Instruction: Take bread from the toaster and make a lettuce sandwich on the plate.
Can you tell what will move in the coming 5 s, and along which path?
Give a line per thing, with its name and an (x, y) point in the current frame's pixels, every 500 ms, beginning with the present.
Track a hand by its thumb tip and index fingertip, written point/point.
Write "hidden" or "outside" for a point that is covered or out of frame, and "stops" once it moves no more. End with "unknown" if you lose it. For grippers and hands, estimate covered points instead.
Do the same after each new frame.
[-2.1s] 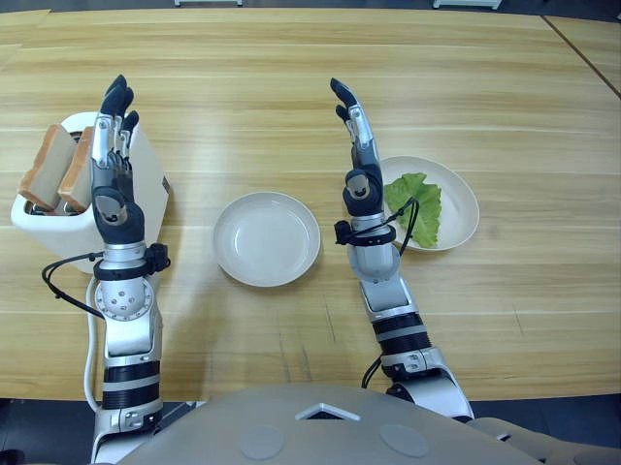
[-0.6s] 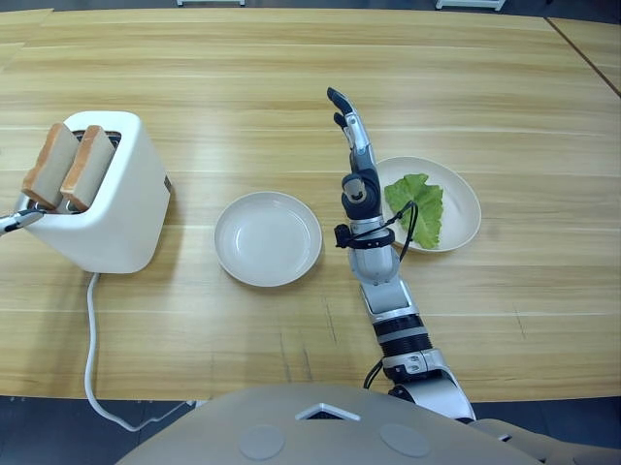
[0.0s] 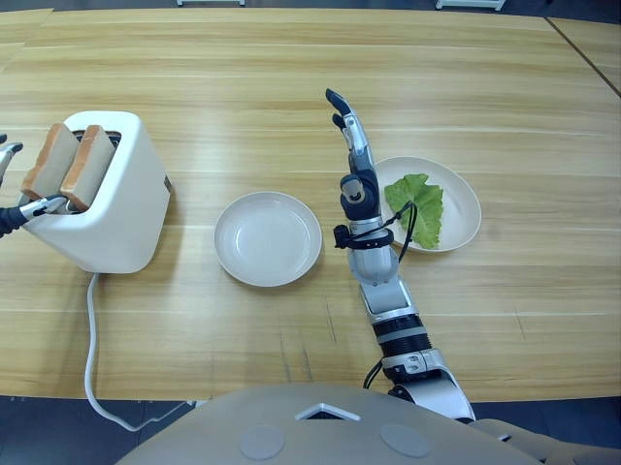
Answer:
slice of white bread: (51, 171) (47, 160) (42, 149) (37, 139) (64, 96) (238, 160) (264, 219) (264, 238) stops
left robot hand: (66, 200)/(21, 146) (52, 176)/(21, 138) (38, 152)/(21, 129) (23, 129)/(21, 121) (30, 75)/(30, 75) (222, 139)/(207, 120) (260, 200)/(246, 188) (265, 196)/(260, 171) (253, 191)/(246, 162) (244, 188)/(235, 154) (244, 188)/(235, 155)
right robot hand: (349, 180)/(328, 91) (347, 181)/(326, 93) (344, 181)/(325, 95) (342, 182)/(323, 97) (346, 181)/(327, 93) (392, 169)/(382, 69) (425, 160)/(425, 55) (420, 163)/(419, 59) (409, 181)/(422, 115) (402, 198)/(424, 164) (406, 216)/(422, 186)

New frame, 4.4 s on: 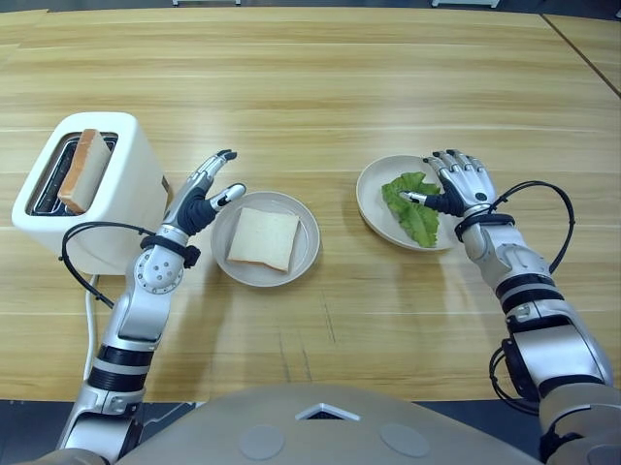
green lettuce leaf: (413, 206) (413, 205) (412, 205) (408, 205) (395, 181) (300, 175) (260, 203) (258, 211) (258, 211) (259, 210) (256, 217)
left robot hand: (244, 188)/(235, 154) (244, 188)/(235, 154) (244, 188)/(235, 155) (244, 189)/(236, 156) (238, 184)/(228, 151) (152, 131)/(142, 55) (122, 119)/(115, 40) (123, 118)/(115, 43) (112, 113)/(103, 36) (113, 115)/(105, 41) (117, 116)/(110, 45)
right robot hand: (401, 195)/(424, 160) (405, 213)/(423, 182) (409, 231)/(421, 204) (423, 227)/(425, 211) (421, 190)/(421, 177) (327, 176)/(325, 162) (284, 202)/(278, 191) (272, 228)/(263, 196) (277, 239)/(269, 195) (285, 219)/(280, 198) (284, 213)/(279, 201)

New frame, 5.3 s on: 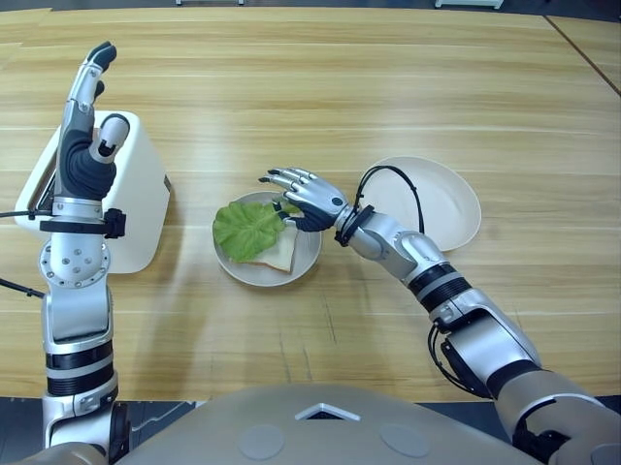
slice of white bread: hidden hidden (87, 172) (87, 172) (88, 170) (62, 144) (88, 111) (149, 127) (203, 173) (258, 219) (269, 229)
green lettuce leaf: (250, 229) (256, 233) (262, 238) stops
left robot hand: (119, 118)/(113, 47) outside outside outside (91, 186)/(66, 161) (40, 133)/(31, 124) (51, 79)/(40, 69) (116, 91)/(102, 76) (180, 135)/(171, 124) (245, 179)/(240, 172) (229, 233)/(230, 223)
right robot hand: (278, 213)/(275, 202) (280, 221)/(272, 189) (281, 228)/(270, 176) (284, 231)/(273, 174) (285, 232)/(274, 174) (288, 225)/(278, 166) (309, 195)/(310, 127) (332, 171)/(345, 94) (349, 158)/(372, 76) (366, 145)/(399, 58) (345, 204)/(359, 155)

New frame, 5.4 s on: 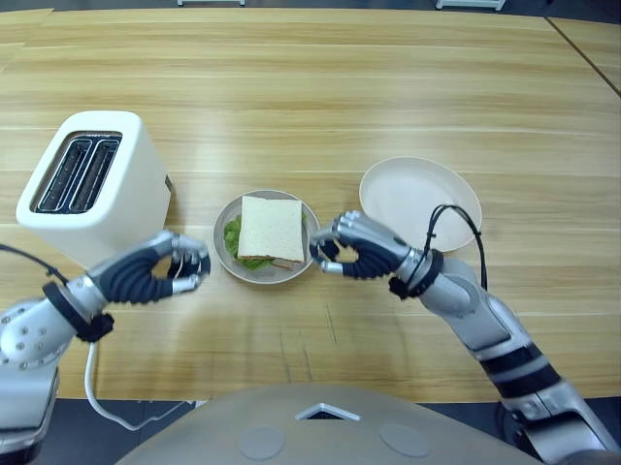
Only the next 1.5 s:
slice of white bread: (264, 238) (264, 238) (269, 206) (274, 174)
slice of white bread: (269, 229) (269, 229) (274, 197) (280, 165)
green lettuce leaf: (261, 239) (261, 239) (266, 206) (272, 173)
round gray plate: (266, 237) (266, 237) (271, 205) (276, 174)
left robot hand: (201, 278)/(207, 264) (227, 359)/(236, 354) (238, 293)/(242, 285) (248, 226)/(249, 216)
right robot hand: (321, 265)/(314, 255) (315, 345)/(307, 338) (304, 290)/(298, 281) (292, 234)/(289, 224)

